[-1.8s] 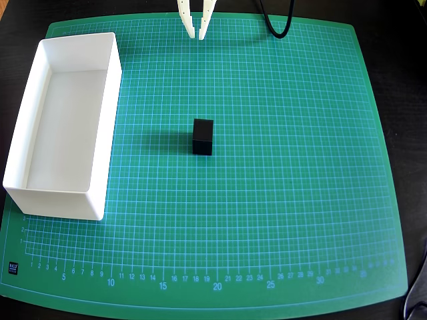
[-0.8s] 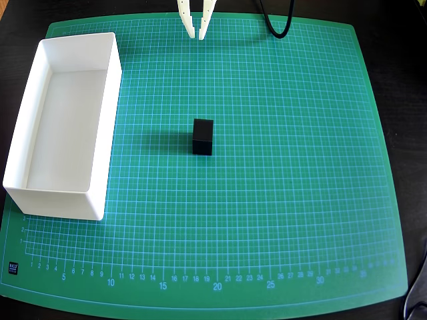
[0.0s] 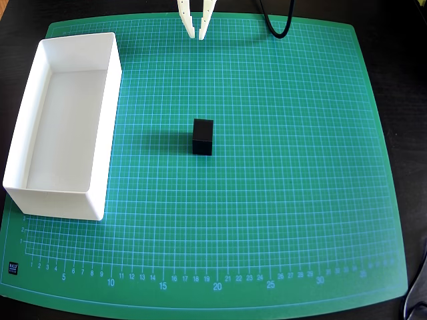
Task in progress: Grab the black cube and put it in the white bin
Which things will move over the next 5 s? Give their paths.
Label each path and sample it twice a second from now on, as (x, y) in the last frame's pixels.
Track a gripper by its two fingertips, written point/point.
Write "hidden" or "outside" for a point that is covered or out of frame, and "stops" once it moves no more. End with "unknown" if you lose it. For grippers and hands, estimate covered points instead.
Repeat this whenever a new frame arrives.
black cube: (203, 137) (203, 137) (203, 137) (203, 137) (203, 137) (203, 137) hidden hidden hidden (182, 41) (137, 53)
white gripper: (192, 37)/(202, 39) (193, 2)/(202, 3) (163, 26)/(199, 26) (168, 58)/(205, 60) (173, 90)/(211, 93) (177, 115)/(217, 120) (182, 130)/(222, 135) (180, 137)/(219, 141) (188, 139)/(214, 142) (172, 69)/(201, 72) (123, 61)/(152, 64)

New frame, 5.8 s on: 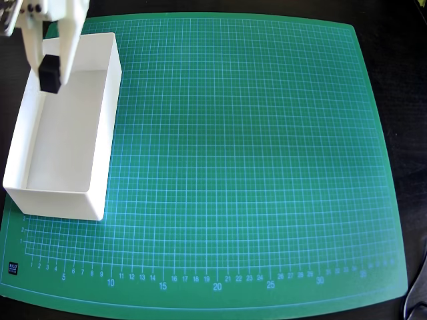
black cube: (50, 74) (40, 83) (44, 91) (53, 113) (52, 119) stops
white gripper: (40, 79)/(64, 84) (30, 87)/(54, 92) (35, 95)/(58, 99) (34, 96)/(58, 101) (28, 93)/(59, 100) outside outside outside outside (161, 11)/(202, 14) (177, 16)/(209, 18)

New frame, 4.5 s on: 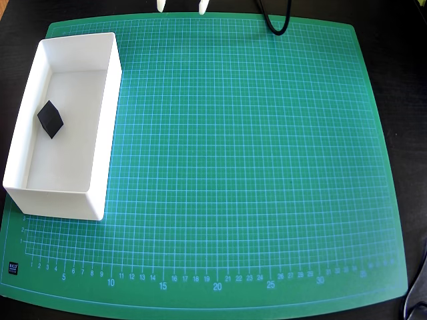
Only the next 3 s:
white gripper: (161, 11)/(202, 14) (180, 17)/(209, 18) (204, 21)/(215, 22) stops

